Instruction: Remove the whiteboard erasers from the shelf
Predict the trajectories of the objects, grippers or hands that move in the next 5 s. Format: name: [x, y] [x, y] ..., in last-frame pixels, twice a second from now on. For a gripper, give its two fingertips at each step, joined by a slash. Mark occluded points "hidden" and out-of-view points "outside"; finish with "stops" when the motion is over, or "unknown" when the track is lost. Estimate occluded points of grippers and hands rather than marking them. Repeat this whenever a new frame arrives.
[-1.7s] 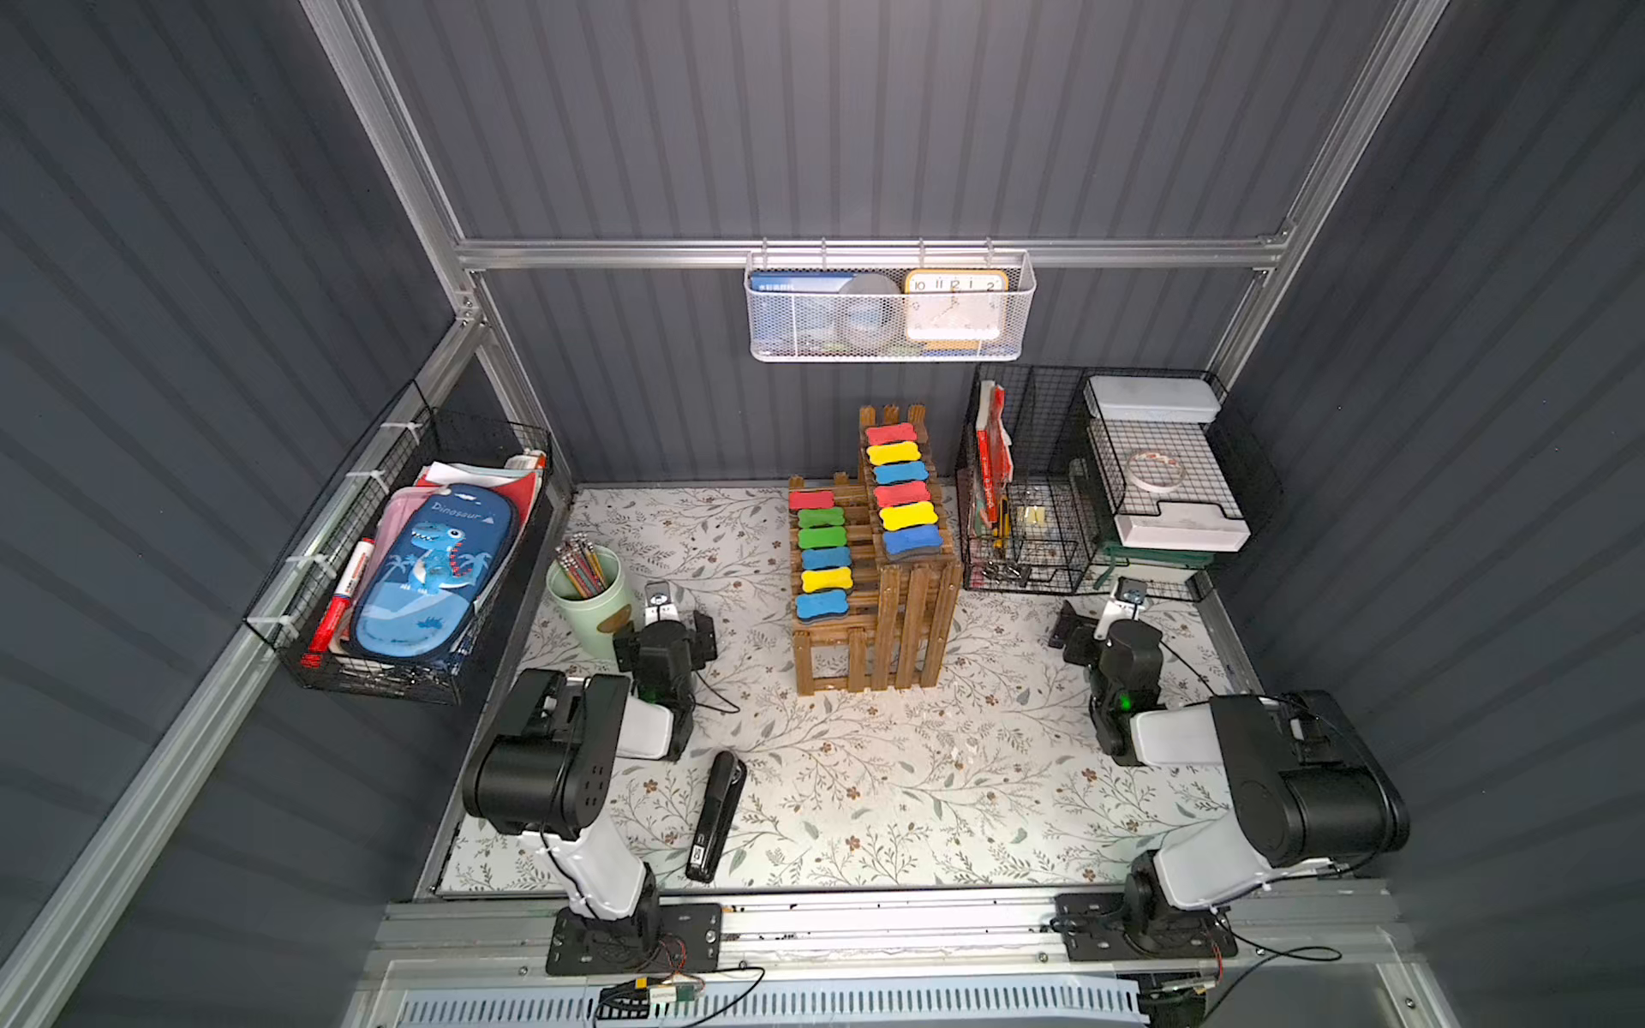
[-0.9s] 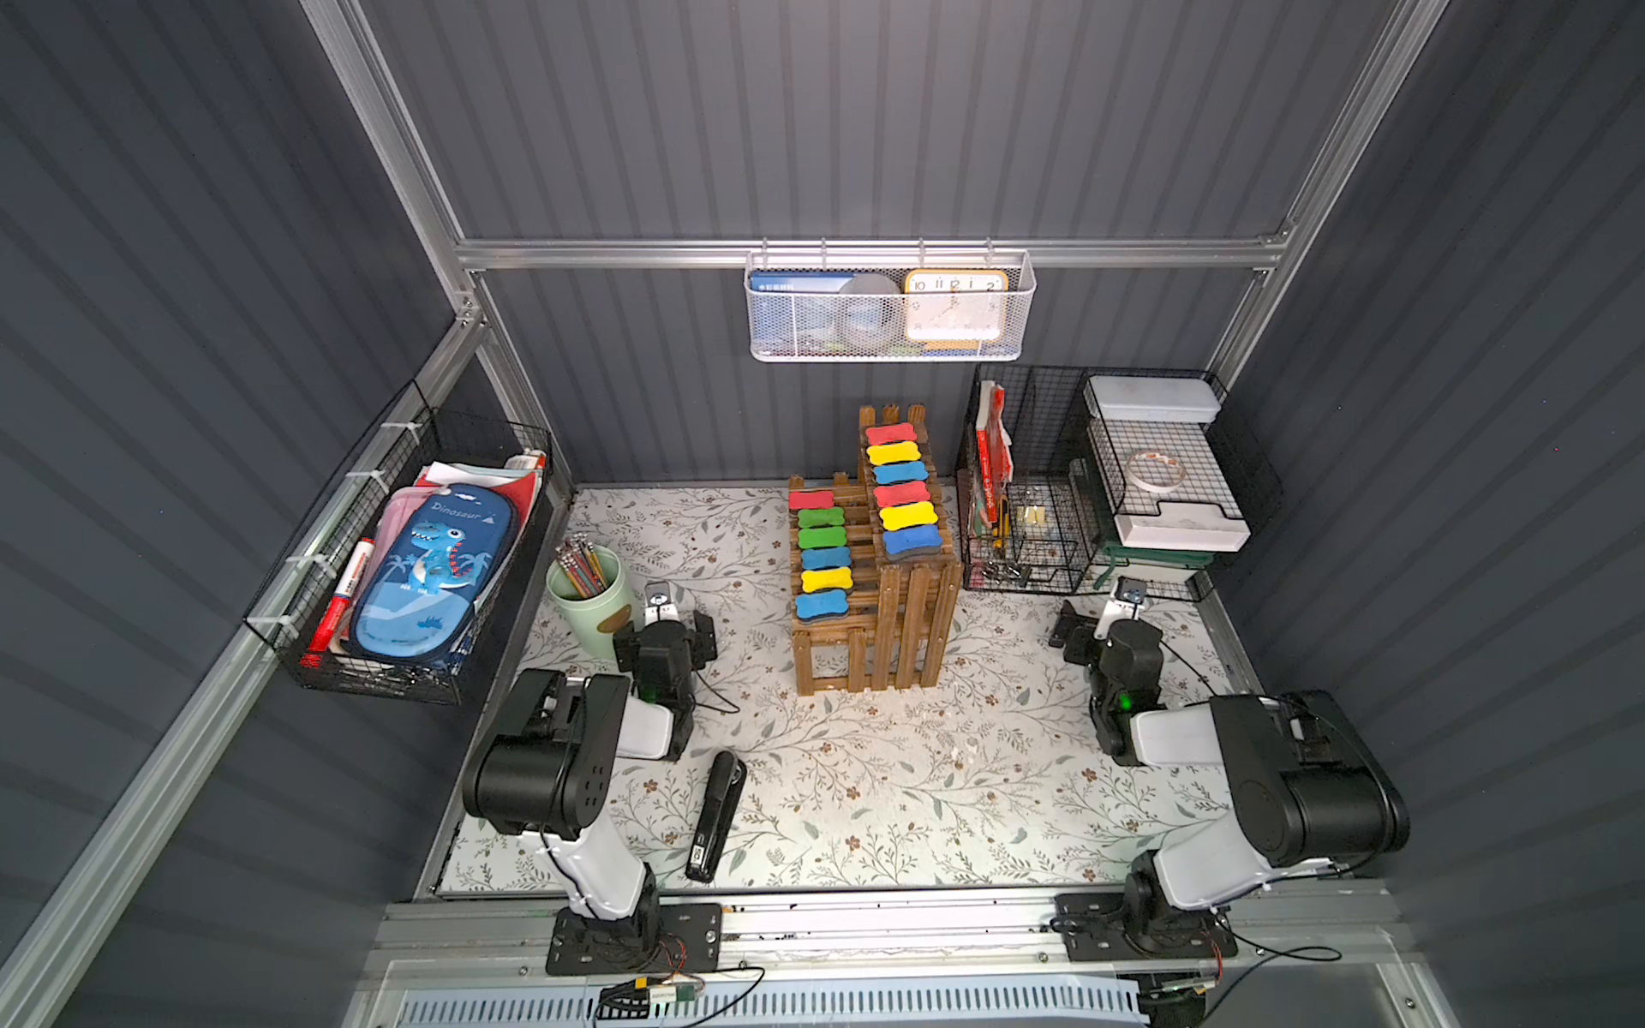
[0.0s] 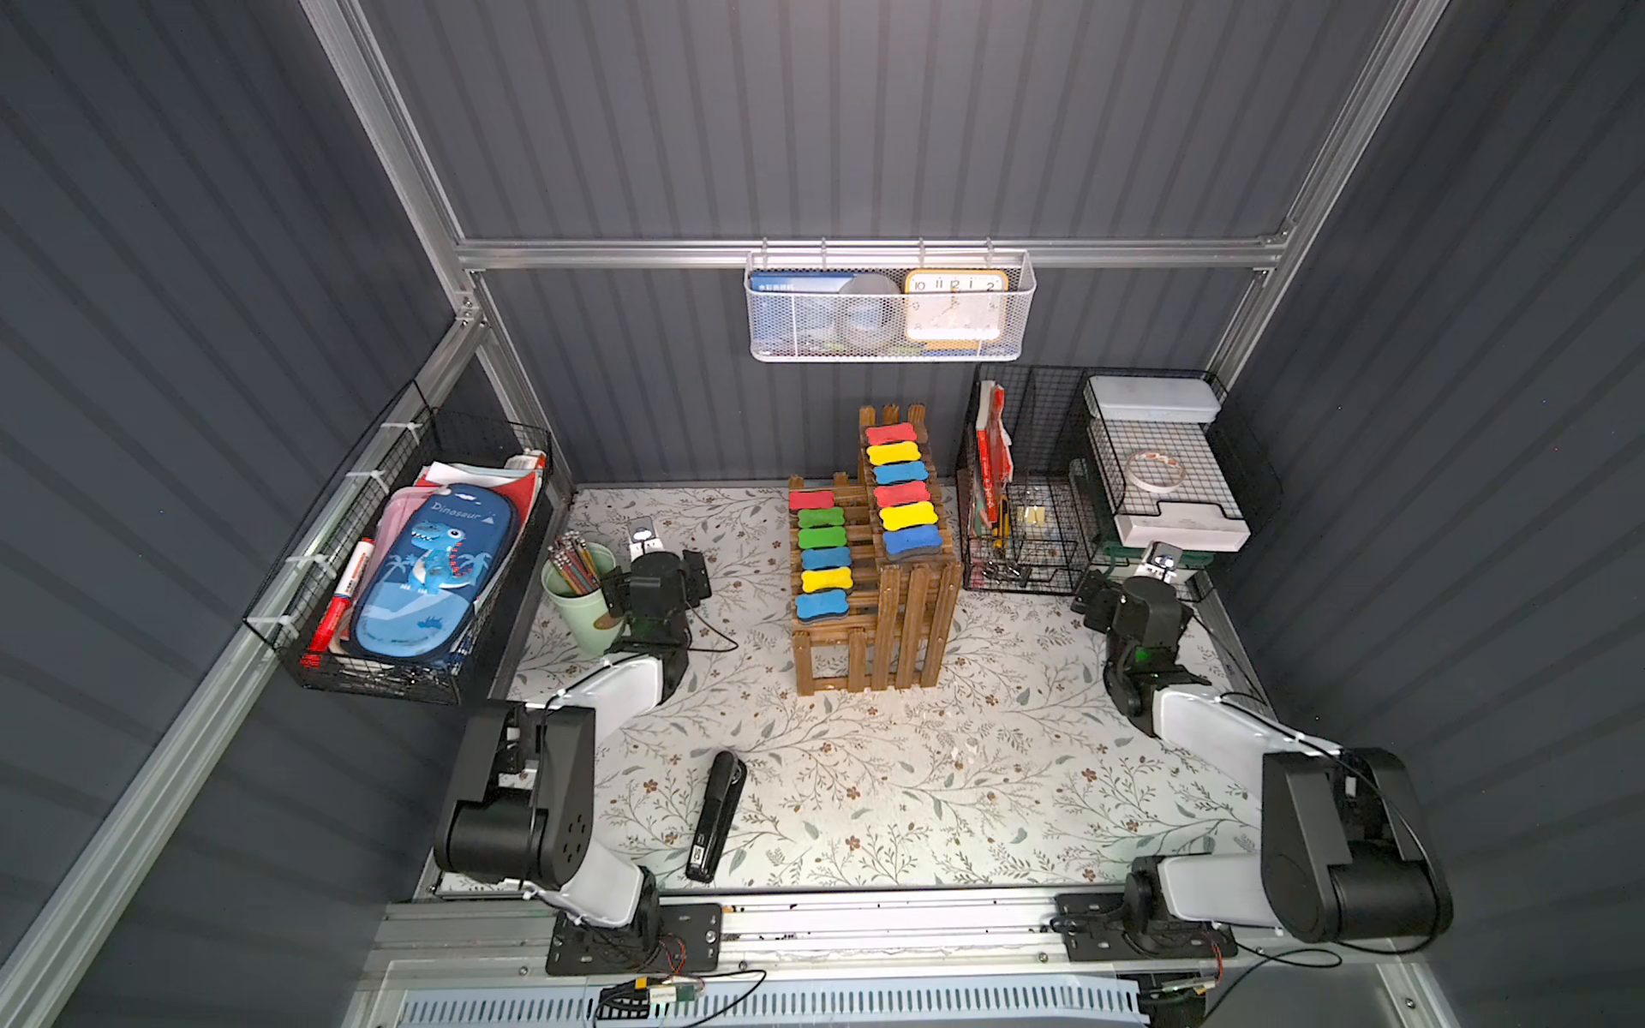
robot's left gripper: [622, 570]/[684, 557] [621, 541]/[678, 509] [720, 539]/[770, 523] [840, 590]/[874, 593] [873, 610]/[905, 617] [865, 602]/[907, 611] [788, 597]/[854, 604] [755, 610]/[824, 611] [760, 613]/[828, 615] [759, 613]/[827, 615] [782, 630]/[832, 633]
robot's right gripper: [1096, 575]/[1160, 594] [1122, 586]/[1169, 631] [1061, 588]/[1104, 617] [1037, 608]/[1076, 626] [1032, 602]/[1071, 619] [1027, 582]/[1069, 599] [966, 566]/[1021, 572] [924, 556]/[997, 549] [918, 560]/[992, 548] [938, 553]/[1010, 541] [970, 603]/[1028, 597]

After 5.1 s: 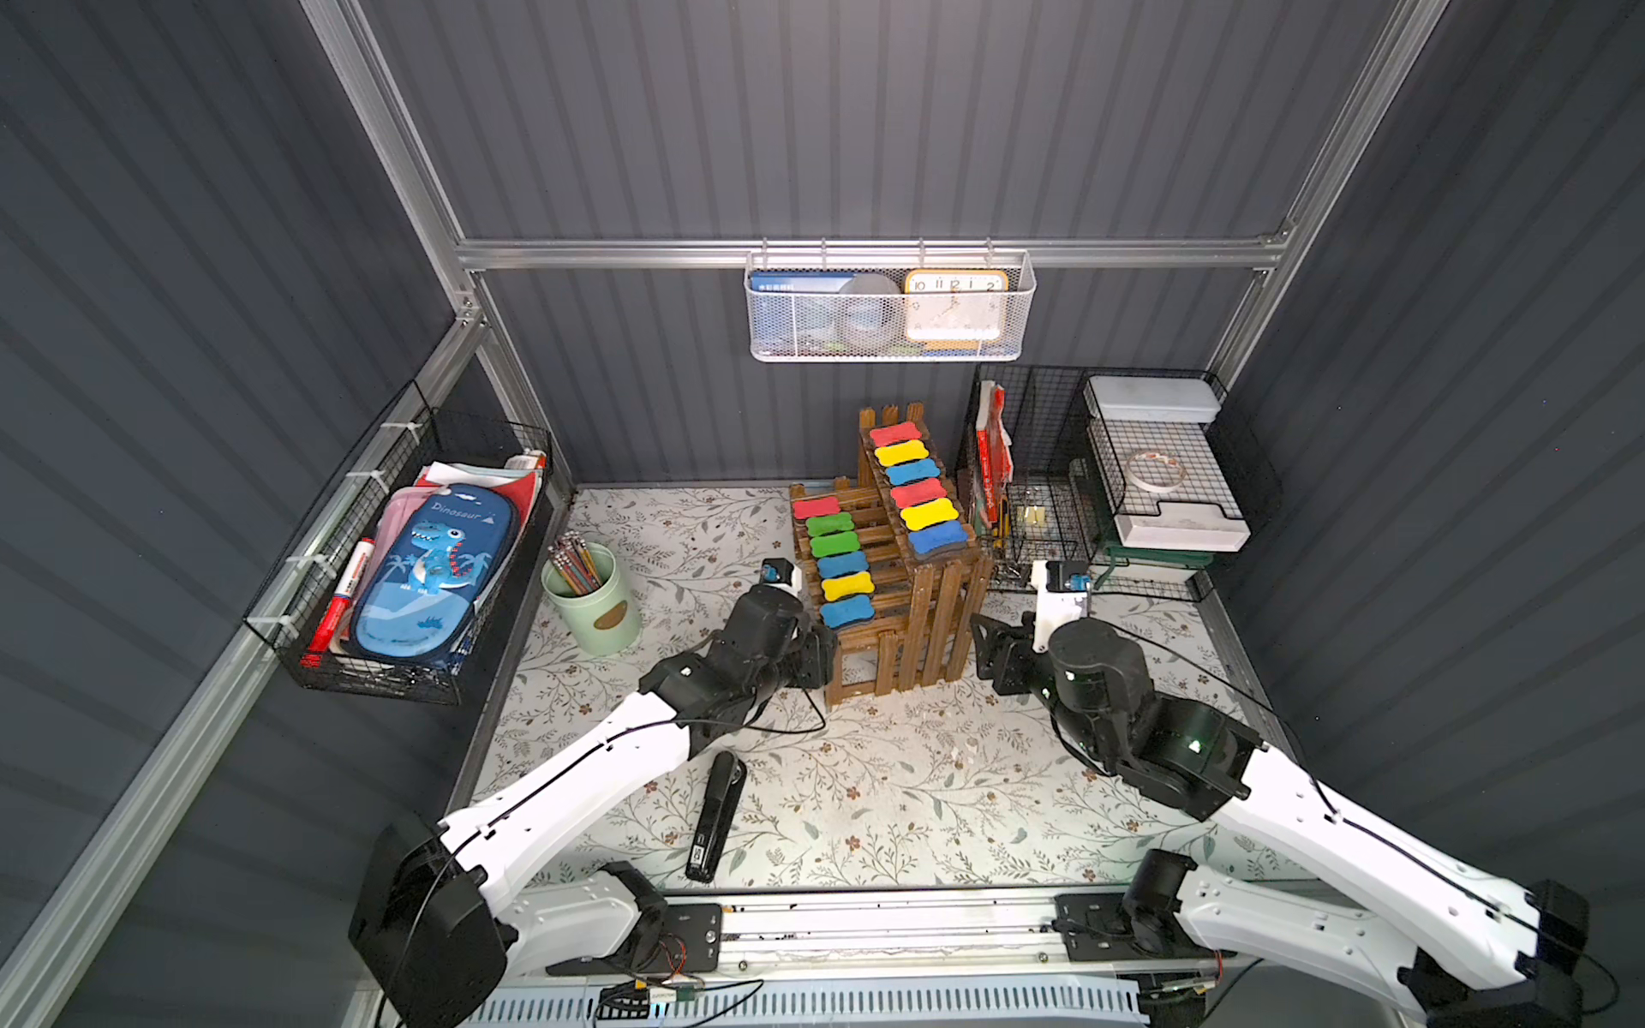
blue whiteboard eraser: [938, 537] [941, 536] [949, 535] [965, 529] [977, 524] stops
yellow whiteboard eraser: [928, 514] [931, 513] [938, 509] [950, 506] stops
robot's left gripper: [792, 635]/[832, 638] [800, 650]/[823, 651] [836, 658]/[858, 660] [874, 657]/[898, 662] [789, 537]/[824, 535] [779, 519]/[805, 517] [794, 508]/[816, 506] [797, 496]/[813, 495] [801, 497]/[819, 497] [802, 499]/[814, 499] [788, 521]/[799, 522]
robot's right gripper: [973, 617]/[1021, 613] [975, 636]/[1019, 633] [981, 638]/[1025, 637] [996, 630]/[1043, 634] [997, 629]/[1043, 634] [999, 624]/[1043, 630] [1004, 627]/[1048, 634] stops

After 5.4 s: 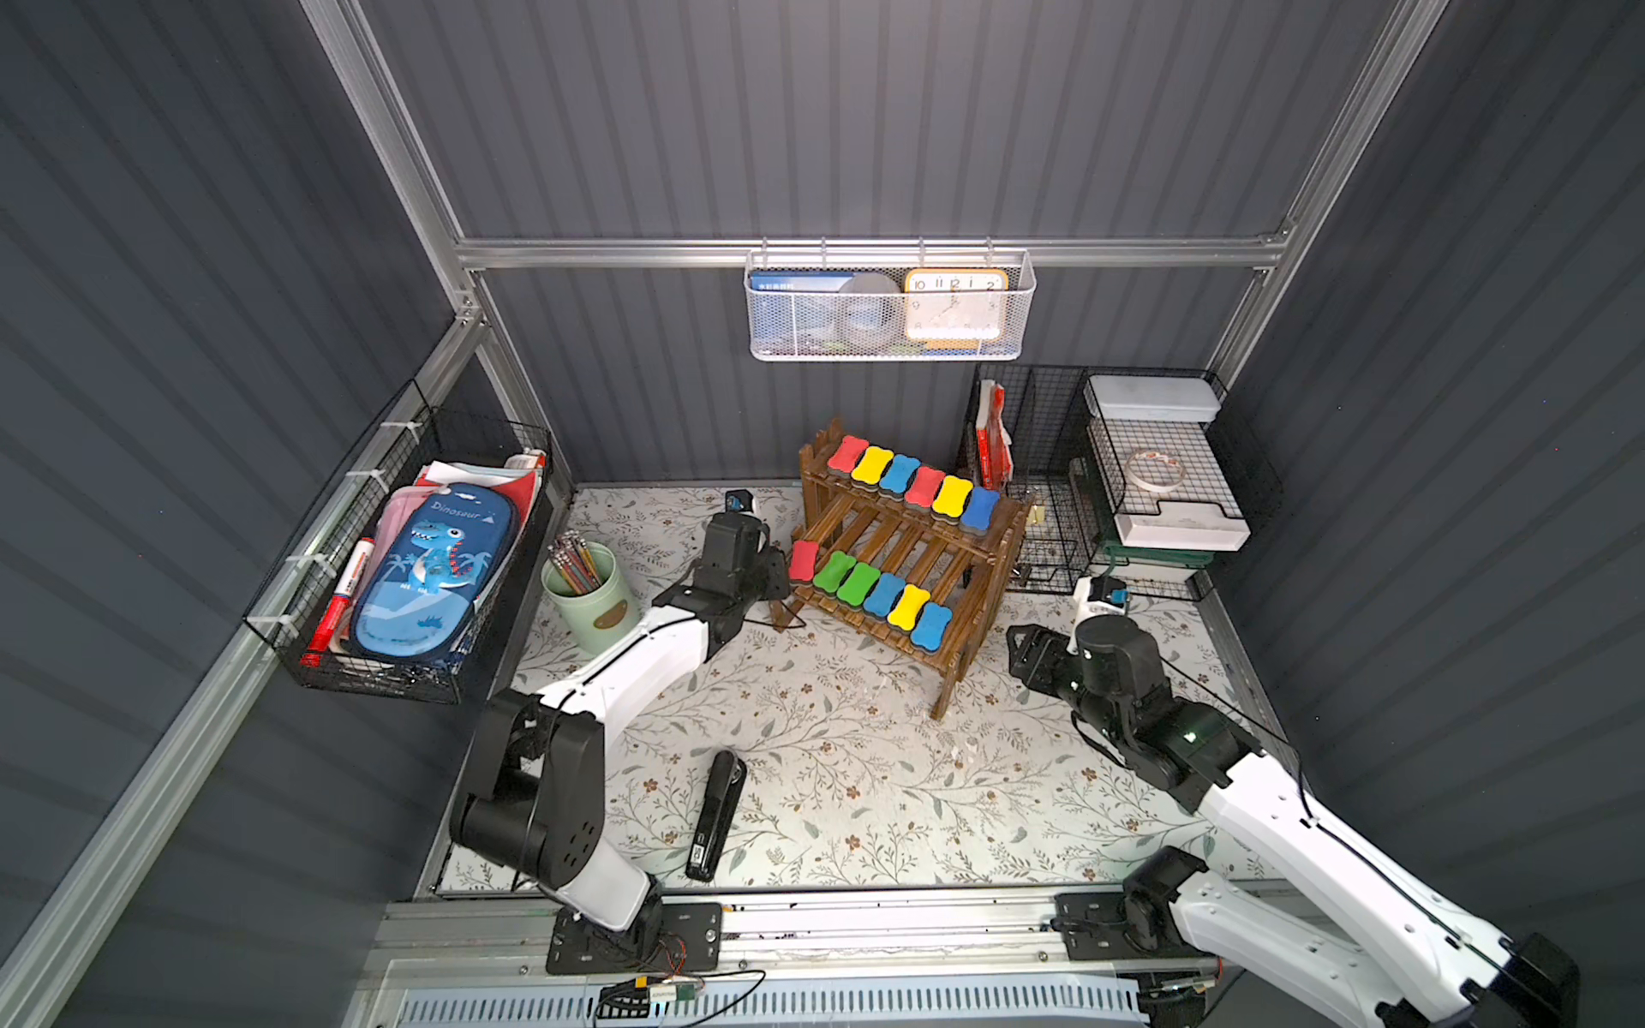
wooden two-tier shelf: [902, 555] [878, 560] [864, 565] stops
blue whiteboard eraser: [979, 509] [958, 507] [946, 506] [942, 495] [938, 486] [938, 486] [938, 486] hidden hidden hidden hidden
yellow whiteboard eraser: [951, 496] [930, 498] [915, 501] [911, 492] stops
red whiteboard eraser: [923, 486] [900, 491] [884, 496] stops
robot's left gripper: [764, 560]/[775, 559] [740, 597]/[751, 595] [735, 614]/[746, 611] [747, 622]/[759, 619] [742, 631]/[767, 624] [719, 618]/[774, 600] [712, 576]/[779, 560] stops
robot's right gripper: [1010, 631]/[1049, 642] [1014, 614]/[1047, 628] [986, 575]/[1012, 586] [975, 552]/[1000, 563] [970, 540]/[998, 553] [1021, 512]/[1060, 536] [963, 434]/[995, 437] [920, 480]/[954, 476] stops

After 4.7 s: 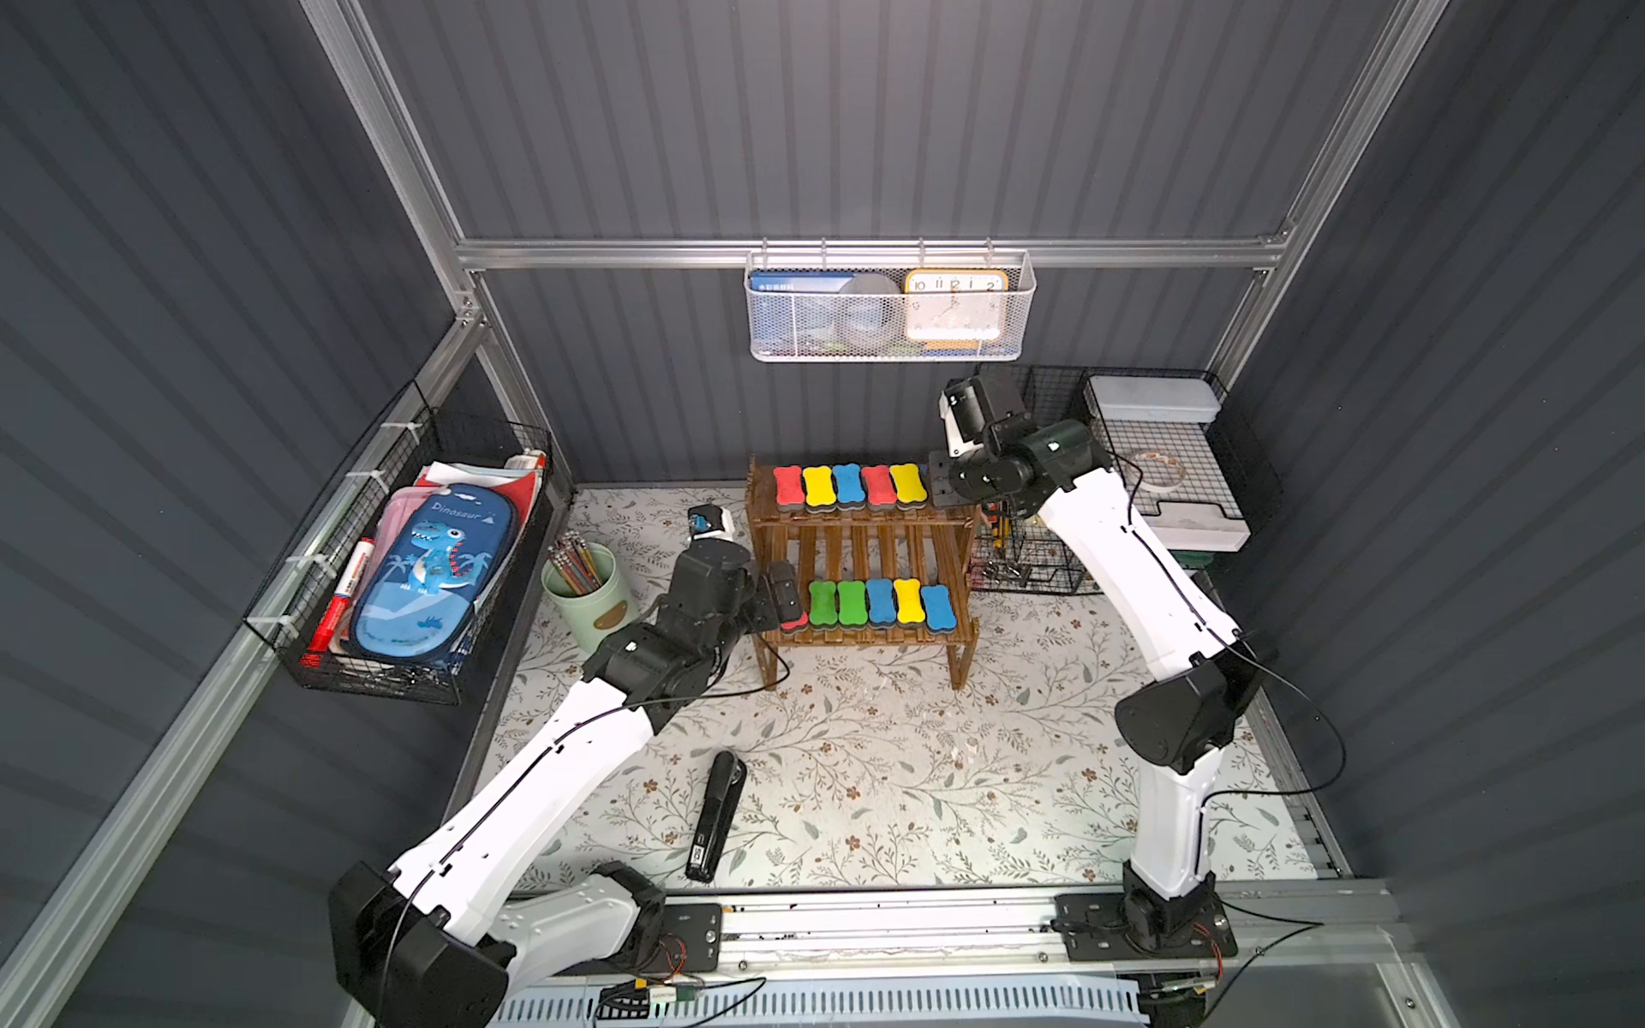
blue whiteboard eraser: hidden hidden hidden [979, 689] hidden hidden [956, 727] stops
robot's left gripper: [720, 581]/[788, 571] [720, 581]/[788, 571] [714, 589]/[782, 578] [711, 600]/[780, 590] [712, 601]/[780, 591] [713, 602]/[781, 593] [709, 604]/[778, 595] [716, 635]/[767, 627] stops
robot's right gripper: [927, 483]/[955, 479] [925, 483]/[945, 481] [954, 504]/[971, 503] [977, 677]/[993, 676] [958, 720]/[972, 719] [941, 721]/[971, 720] [945, 704]/[986, 703] [976, 630]/[1007, 627] [955, 516]/[985, 517] [907, 447]/[941, 445] [894, 480]/[931, 474]

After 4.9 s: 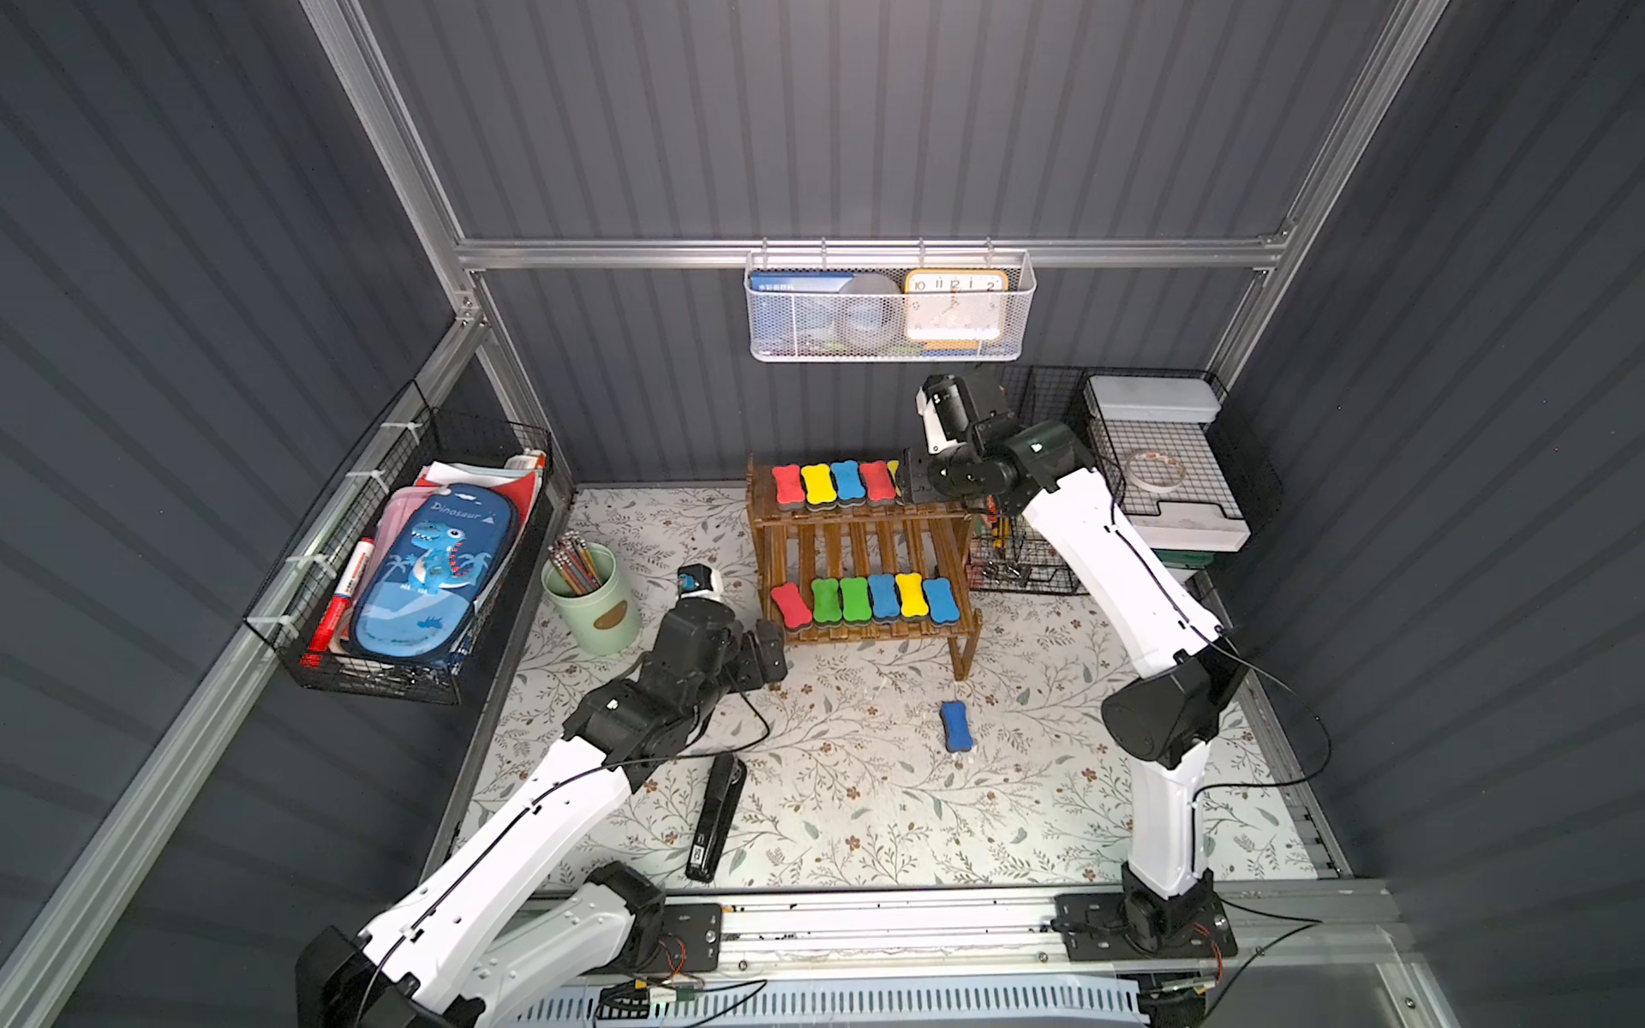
yellow whiteboard eraser: hidden hidden hidden hidden hidden hidden [953, 631] [946, 715] [931, 718] stops
robot's right gripper: [896, 480]/[933, 475] [893, 475]/[929, 470] [894, 479]/[926, 475] [896, 478]/[927, 474] [901, 479]/[921, 477] [936, 489]/[946, 489] [962, 633]/[969, 635] [951, 713]/[957, 716] [933, 716]/[939, 719] [927, 710]/[945, 718] [942, 678]/[964, 684]

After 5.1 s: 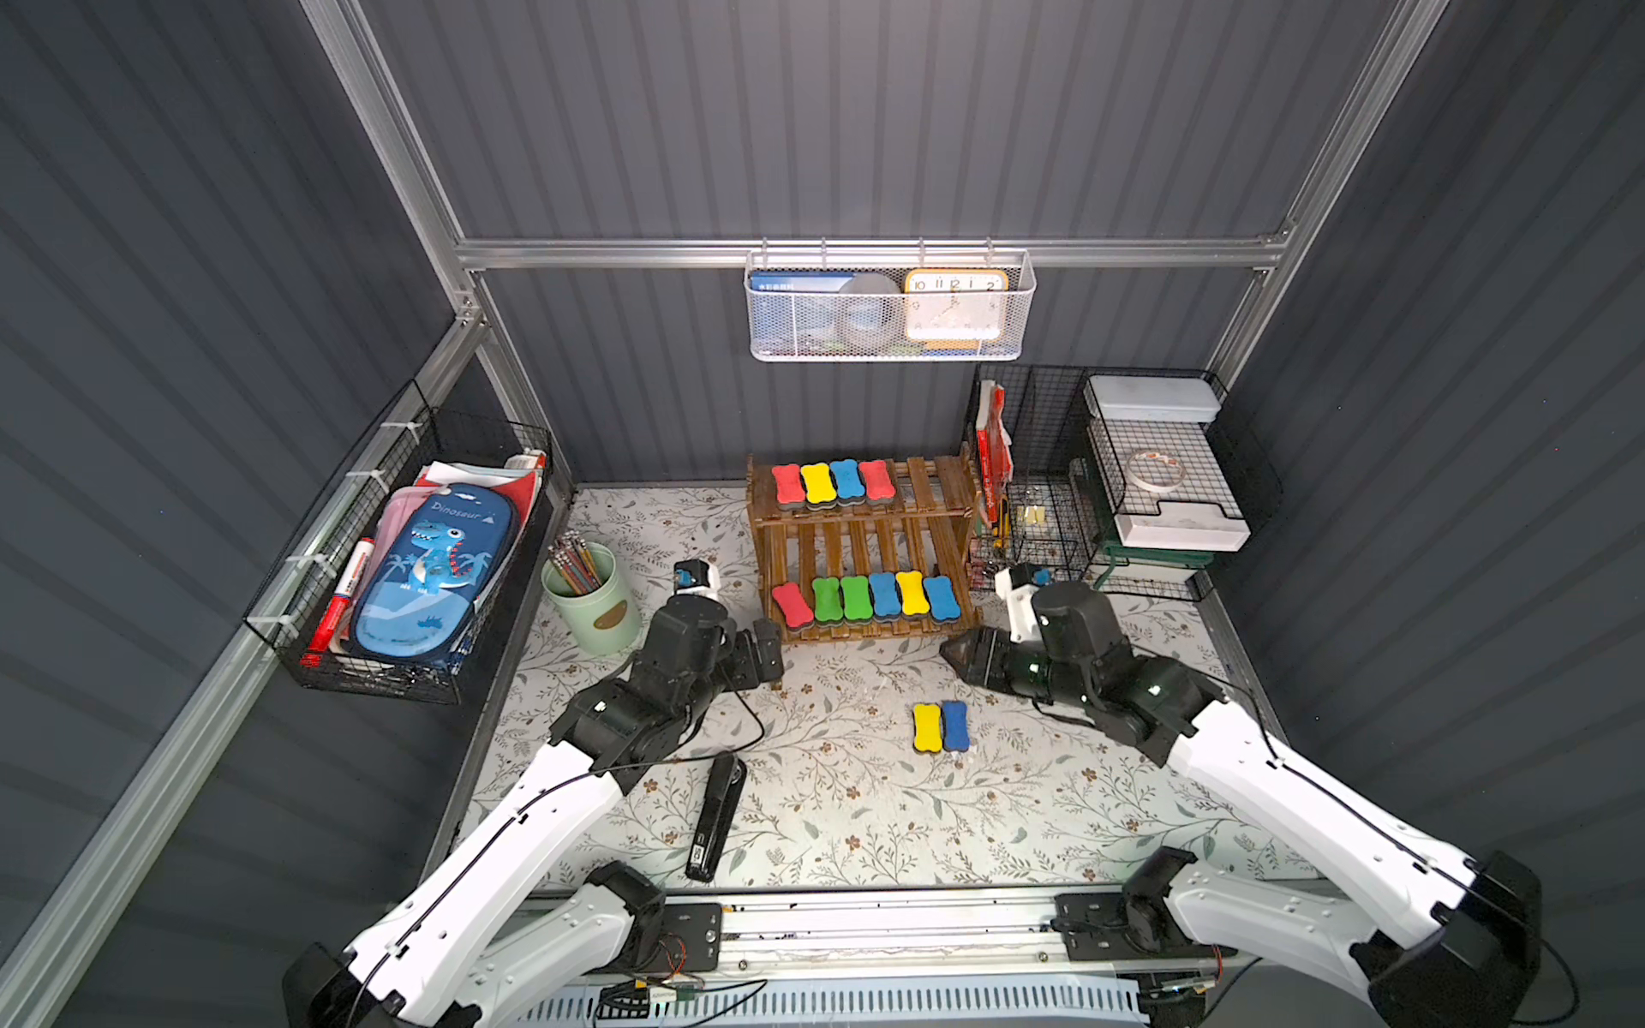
robot's right gripper: [942, 648]/[967, 653] [883, 463]/[920, 462] [865, 470]/[905, 464] [859, 474]/[896, 468] [860, 479]/[892, 474] [872, 476]/[903, 472] [877, 476]/[897, 473] [887, 469]/[902, 468] [874, 460]/[913, 459] [871, 477]/[910, 474] [865, 487]/[901, 480]

